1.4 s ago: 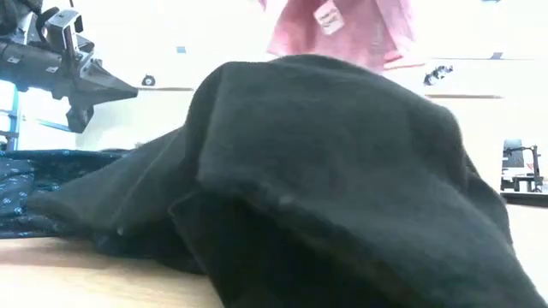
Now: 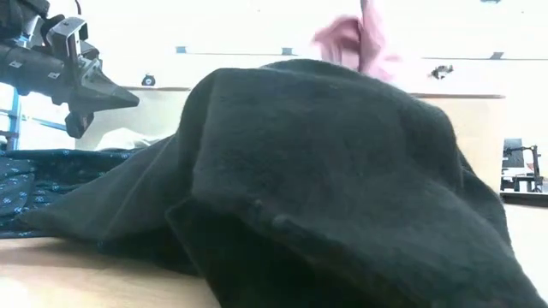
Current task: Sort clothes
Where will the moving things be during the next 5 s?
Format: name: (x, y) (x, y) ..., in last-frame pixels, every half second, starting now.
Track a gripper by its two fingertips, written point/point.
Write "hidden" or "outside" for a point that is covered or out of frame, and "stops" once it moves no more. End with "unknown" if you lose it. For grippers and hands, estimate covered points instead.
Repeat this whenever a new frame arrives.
pink garment: (360, 47) (363, 47) (366, 47) (387, 56) (415, 68) hidden (415, 96) hidden hidden hidden hidden
robot's left gripper: (139, 103)/(139, 103) (139, 103)/(139, 103) (139, 103)/(139, 103) (139, 103)/(139, 103) (139, 103)/(139, 103) (139, 103)/(139, 103) (139, 103)/(139, 103) (139, 103)/(139, 103) (140, 96)/(140, 96) (169, 30)/(169, 30) outside
robot's right gripper: outside (411, 17)/(411, 17) (374, 8)/(374, 8) outside (382, 80)/(382, 80) (381, 160)/(383, 160) (367, 76)/(376, 83) (388, 132)/(394, 132) (395, 150)/(403, 151) (370, 40)/(378, 44) outside/(377, 3)

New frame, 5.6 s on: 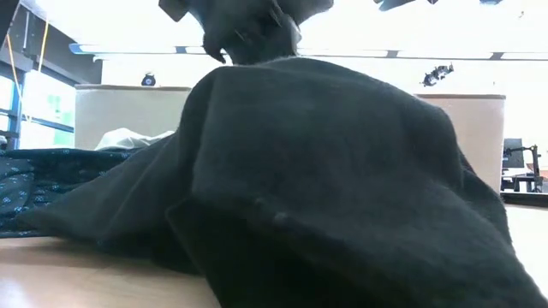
black garment: (308, 194) (290, 135) (271, 76) (253, 17) hidden hidden hidden hidden hidden hidden hidden
black sock: hidden hidden hidden (414, 203) (414, 203) (414, 203) (414, 203) (414, 203) (381, 156) (328, 77) (295, 44)
robot's left gripper: (339, 122)/(336, 114) (305, 228)/(307, 237) (311, 48)/(312, 48) outside (192, 61)/(193, 62) (188, 115)/(191, 116) (188, 56)/(196, 49) (200, 14)/(204, 2) outside outside outside
robot's right gripper: (376, 0)/(380, 9) (376, 1)/(380, 9) outside/(376, 5) outside outside outside outside/(397, 14) (425, 158)/(428, 162) (440, 205)/(440, 205) (336, 63)/(336, 63) outside

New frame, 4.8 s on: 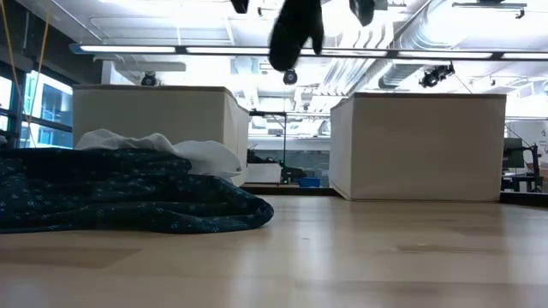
black sock: (295, 30) (294, 65) (292, 172) (290, 195) (290, 170) (271, 63) (189, 56) hidden hidden hidden hidden
robot's left gripper: outside outside (293, 46)/(302, 26) (298, 174)/(314, 170) (291, 193)/(291, 193) (275, 25)/(276, 25) (181, 67)/(181, 67) (164, 105)/(174, 103) (172, 44)/(174, 36) (143, 75)/(139, 61) (167, 162)/(163, 161)

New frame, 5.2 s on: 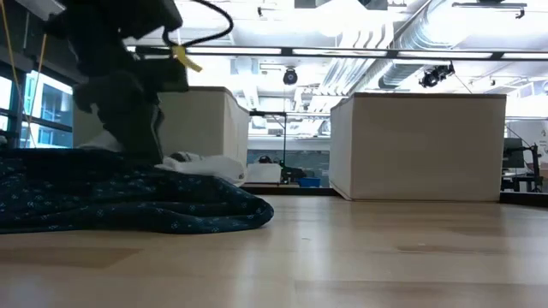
dark blue patterned shirt: (120, 193) (165, 179) (201, 167) (221, 164) (328, 137) (360, 115) (312, 136) (329, 165) (290, 159) (238, 158) (235, 167)
white cloth: (163, 164) (215, 94) (256, 40) (271, 38) (344, 12) hidden hidden (301, 25) (375, 70) hidden hidden
striped sock: (183, 162) (305, 179) (403, 192) (405, 192) hidden hidden (438, 192) hidden hidden (438, 192) (438, 192)
robot's left gripper: (167, 168)/(166, 168) (231, 27)/(231, 27) outside (243, 4)/outside (218, 49)/(221, 34) (274, 3)/outside outside (206, 96)/(206, 96) (190, 31)/(190, 31) outside (131, 36)/(138, 17)
robot's right gripper: outside outside outside (255, 4)/(255, 5) outside outside outside outside (382, 46)/(383, 46) (401, 144)/(410, 144) (393, 127)/(404, 130)

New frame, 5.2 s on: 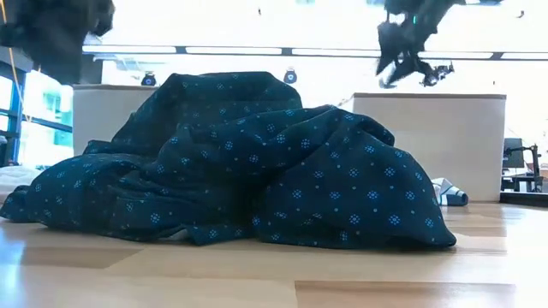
white garment with tag: (67, 187) (67, 187) (65, 185) (134, 132) (202, 79) (271, 26) (291, 30) (392, 31) (420, 63) hidden hidden
robot's left gripper: (69, 85)/(81, 79) (48, 146)/(72, 148) (41, 190)/(55, 193) (94, 154)/(95, 154) outside outside outside outside outside outside outside
robot's right gripper: (375, 81)/(384, 89) outside outside outside outside outside outside outside (407, 39)/(407, 39) (394, 87)/(394, 87) (391, 132)/(391, 132)

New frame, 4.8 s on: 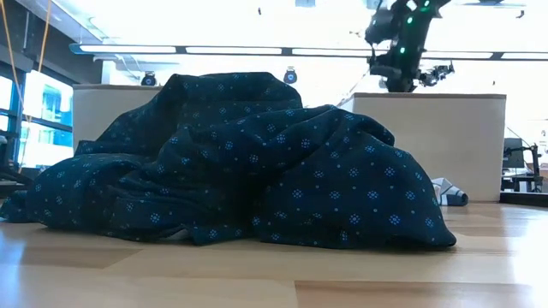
striped sock: (438, 192) (438, 192) (438, 192) (438, 192) (438, 192) (431, 193) (394, 108) (393, 77) hidden hidden hidden
robot's right gripper: (391, 111)/(391, 111) (392, 141)/(400, 142) (394, 53)/(405, 60) (434, 67)/(449, 79) (432, 173)/(455, 176) (421, 204)/(430, 206) (393, 86)/(394, 86) (410, 44)/(410, 44) (413, 124)/(420, 125) (399, 53)/(412, 58) outside

